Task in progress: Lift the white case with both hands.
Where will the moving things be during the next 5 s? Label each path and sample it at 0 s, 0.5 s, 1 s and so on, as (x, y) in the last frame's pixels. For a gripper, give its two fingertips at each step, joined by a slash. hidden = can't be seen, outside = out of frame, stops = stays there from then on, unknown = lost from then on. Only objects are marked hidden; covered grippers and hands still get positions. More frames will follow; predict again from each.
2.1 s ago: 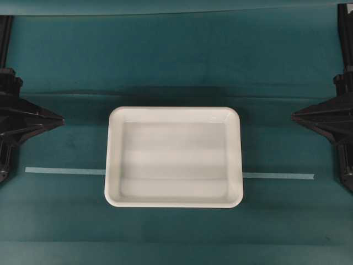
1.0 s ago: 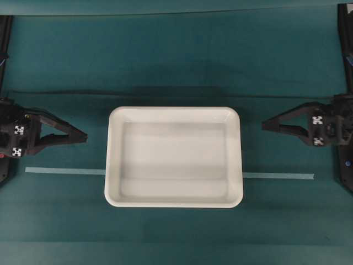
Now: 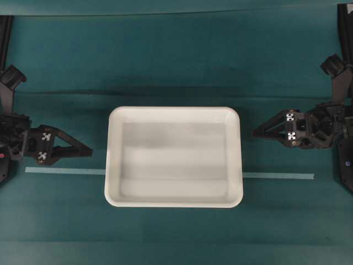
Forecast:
white plastic case: (174, 157) (174, 157) (174, 157) (174, 157) (174, 157) (174, 157) (175, 157) (175, 158) (174, 157) (175, 152) (175, 147)
robot's left gripper: (94, 150)/(100, 156) (95, 151)/(102, 155) (103, 153)/(112, 159) (110, 154)/(119, 160) (115, 153)/(126, 159) (116, 153)/(127, 159) (119, 157)/(121, 158) (119, 157)/(121, 158) (119, 156)/(121, 156) (118, 150)/(120, 151) (117, 145)/(119, 145)
robot's right gripper: (249, 132)/(262, 134) (246, 142)/(260, 145) (242, 144)/(256, 145) (227, 143)/(242, 145) (222, 144)/(238, 146) (222, 145)/(238, 147) (230, 153)/(234, 153) (230, 153)/(233, 153) (228, 152)/(231, 153) (226, 151)/(230, 152) (232, 142)/(235, 143)

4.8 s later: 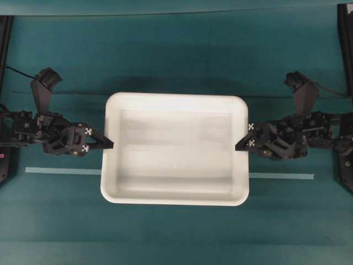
white plastic case: (175, 149) (174, 144) (173, 139) (176, 132) (180, 123) (183, 112) (184, 103) (185, 104) (182, 125) (180, 137) (176, 144)
robot's left gripper: (119, 147)/(121, 148) (112, 142)/(114, 142) (106, 133)/(107, 132) (105, 125)/(106, 125) (100, 115)/(101, 114) (95, 108)/(95, 107) (91, 102)/(91, 101) (92, 102)/(91, 101) (104, 122)/(106, 122) (109, 135)/(110, 135) (104, 144)/(106, 144)
robot's right gripper: (231, 144)/(234, 145) (232, 142)/(236, 144) (240, 137)/(243, 139) (250, 129)/(252, 131) (262, 117)/(264, 119) (279, 105)/(279, 108) (287, 92)/(286, 96) (287, 93)/(286, 97) (264, 118)/(266, 120) (251, 133)/(254, 134) (243, 139)/(247, 140)

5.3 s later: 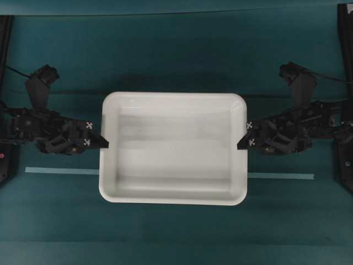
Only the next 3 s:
white plastic case: (174, 149) (178, 153) (175, 154) (173, 154) (171, 154) stops
robot's left gripper: (106, 148)/(108, 148) (110, 153)/(113, 154) (110, 153)/(112, 153) (107, 154)/(110, 154) (90, 154)/(117, 154) (97, 147)/(120, 150) (96, 133)/(113, 148)
robot's right gripper: (239, 145)/(243, 146) (239, 149)/(243, 150) (237, 151)/(241, 151) (233, 148)/(241, 148) (228, 149)/(254, 150) (233, 139)/(257, 141) (245, 122)/(258, 115)

